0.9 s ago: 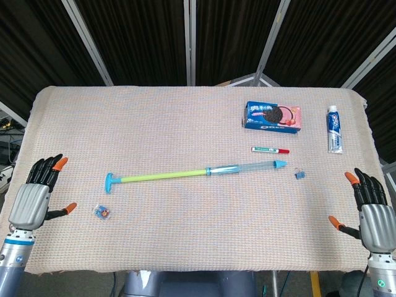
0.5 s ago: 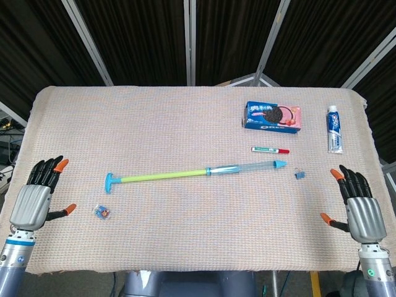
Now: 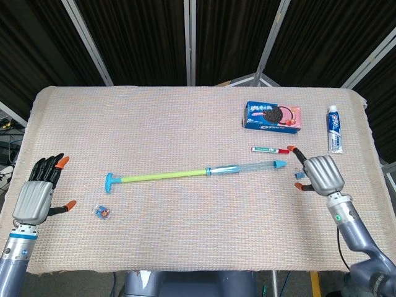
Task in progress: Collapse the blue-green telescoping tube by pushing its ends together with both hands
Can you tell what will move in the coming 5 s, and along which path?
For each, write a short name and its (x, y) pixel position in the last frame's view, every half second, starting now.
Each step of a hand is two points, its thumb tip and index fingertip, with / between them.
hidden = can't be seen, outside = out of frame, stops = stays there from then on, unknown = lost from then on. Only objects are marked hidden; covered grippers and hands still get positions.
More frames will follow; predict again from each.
blue-green telescoping tube: (196, 173) (196, 173) (196, 173) (196, 173) (197, 174) (197, 181) (197, 182) (197, 182) (197, 180) stops
left hand: (75, 202)/(68, 157) (76, 200)/(71, 156) (78, 200)/(72, 157) (79, 200)/(74, 157) (87, 199)/(87, 157) (117, 187)/(121, 165) (123, 186)/(127, 173) (121, 187)/(123, 178) (121, 184)/(122, 177) (129, 182)/(130, 174) (138, 181)/(139, 175)
right hand: (295, 184)/(288, 147) (277, 173)/(270, 153) (272, 172)/(266, 155) (270, 170)/(266, 160) (270, 173)/(267, 163) (272, 182)/(269, 173) (272, 184)/(270, 174) (272, 183)/(270, 174) (273, 183)/(270, 173) (267, 182)/(264, 172) (260, 182)/(257, 173)

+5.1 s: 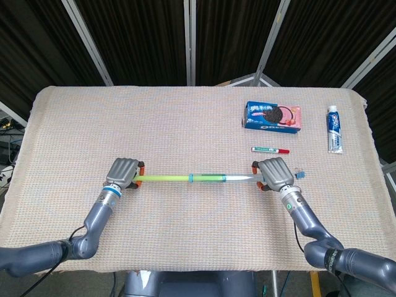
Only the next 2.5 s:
left hand: (140, 181)/(141, 175) (152, 180)/(153, 174) (162, 181)/(162, 176) (165, 181)/(166, 175) (163, 185)/(168, 156) (144, 180)/(148, 140)
right hand: (258, 183)/(255, 174) (249, 183)/(247, 173) (243, 184)/(239, 174) (240, 184)/(237, 174) (246, 187)/(238, 157) (265, 187)/(256, 147)

